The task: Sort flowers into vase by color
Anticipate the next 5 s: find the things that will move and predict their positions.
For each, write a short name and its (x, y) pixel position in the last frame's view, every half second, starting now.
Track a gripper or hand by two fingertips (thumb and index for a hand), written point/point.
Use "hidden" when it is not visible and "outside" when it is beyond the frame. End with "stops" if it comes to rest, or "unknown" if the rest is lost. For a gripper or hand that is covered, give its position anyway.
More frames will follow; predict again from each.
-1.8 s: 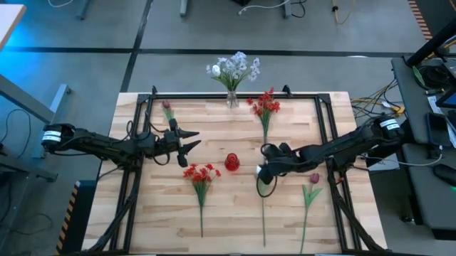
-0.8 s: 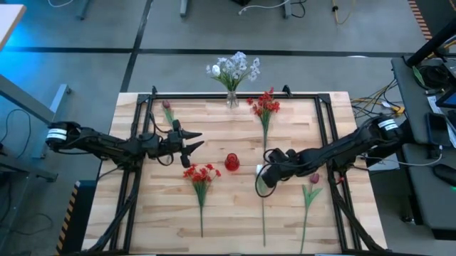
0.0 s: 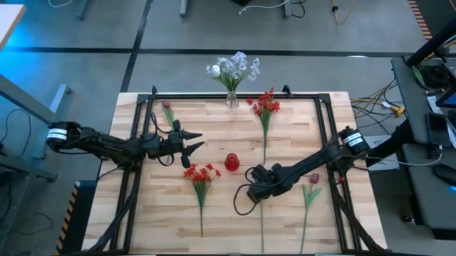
white tulip: (260, 206) (262, 184) (239, 132) (235, 106) (236, 82) (232, 78) (230, 80) (230, 82) stops
red glass vase: (232, 162) (232, 162) (219, 146) (220, 143) (219, 145) (218, 145) (220, 144) (222, 143) (218, 146) stops
human hand: outside outside outside outside outside (267, 249)/(254, 248) (264, 245)/(250, 241) (267, 247)/(253, 237) (264, 247)/(256, 236) (266, 245)/(255, 241) outside
robot's right gripper: (257, 186)/(262, 181) (245, 171)/(246, 171) (226, 125)/(226, 125) (223, 91)/(223, 90) (234, 65)/(234, 64) (230, 65)/(230, 64) (229, 66)/(229, 66) (228, 72)/(228, 72) (225, 75)/(228, 71) (225, 81)/(229, 73) (233, 78)/(237, 73)

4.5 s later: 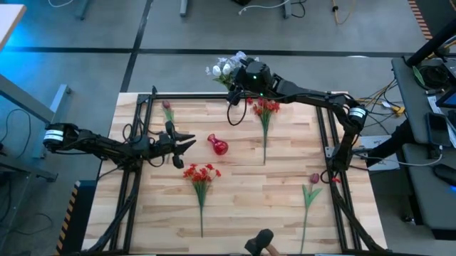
red glass vase: (219, 145) (218, 145) (218, 146) (217, 146) (219, 144) (222, 142) (220, 144) (221, 145) (228, 146) (234, 147) (235, 147)
robot's right gripper: (225, 81)/(229, 73) (233, 78)/(237, 73) (236, 81)/(241, 73) (243, 76)/(246, 72) (239, 66)/(239, 66) (235, 87)/(237, 85) (222, 135)/(226, 126) (217, 141)/(221, 134) (218, 142)/(220, 139) (229, 145)/(231, 141) (226, 145)/(230, 136)

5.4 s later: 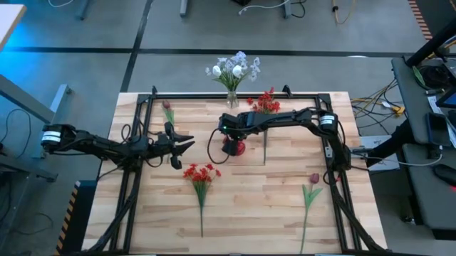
robot's right gripper: (228, 143)/(232, 134) (230, 145)/(234, 137) (230, 142)/(232, 139) (228, 138)/(228, 137) (240, 136)/(241, 132) (244, 143)/(246, 138) (239, 141)/(241, 138) (234, 141)/(241, 138) (235, 139)/(243, 137) (235, 143)/(243, 141) (241, 146)/(248, 144)

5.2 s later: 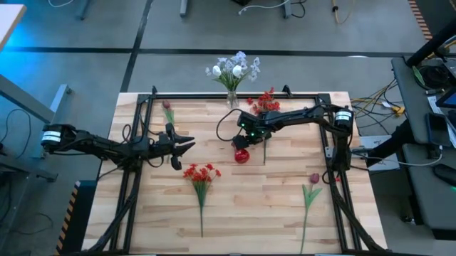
red glass vase: (240, 154) (228, 156) (229, 156) (231, 156) stops
robot's right gripper: (241, 146)/(248, 144) (234, 141)/(238, 138) (225, 145)/(233, 141) (223, 148)/(231, 145) (227, 151)/(233, 148) (228, 148)/(230, 145) (217, 152)/(218, 147) (221, 153)/(222, 148) stops

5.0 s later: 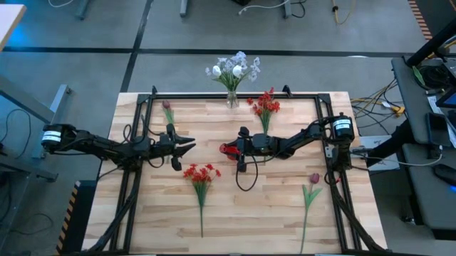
robot's right gripper: (224, 152)/(224, 146) (225, 152)/(226, 144) (227, 153)/(228, 144) (230, 150)/(232, 140) (234, 143)/(235, 133) (247, 138)/(247, 137) (240, 146)/(240, 146) (240, 147)/(241, 147) (266, 129)/(273, 126) (260, 127)/(269, 123) (262, 123)/(265, 122)

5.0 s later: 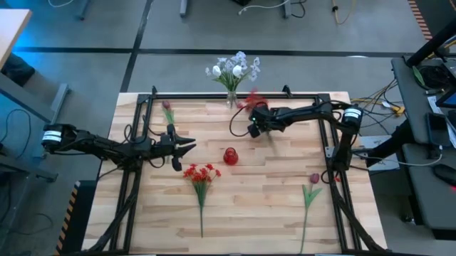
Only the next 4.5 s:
red flower bunch: (259, 114) (269, 114) (252, 123) (245, 124) (236, 127) (229, 129) (226, 132) (222, 131) (217, 125) (217, 124)
robot's right gripper: (262, 123)/(265, 122) (272, 122)/(272, 122) (253, 132)/(253, 132) (241, 135)/(241, 134) (232, 133)/(232, 133) (227, 135)/(227, 135) (225, 138)/(225, 136) (223, 140)/(226, 131) (225, 138)/(228, 129) (230, 142)/(233, 133)

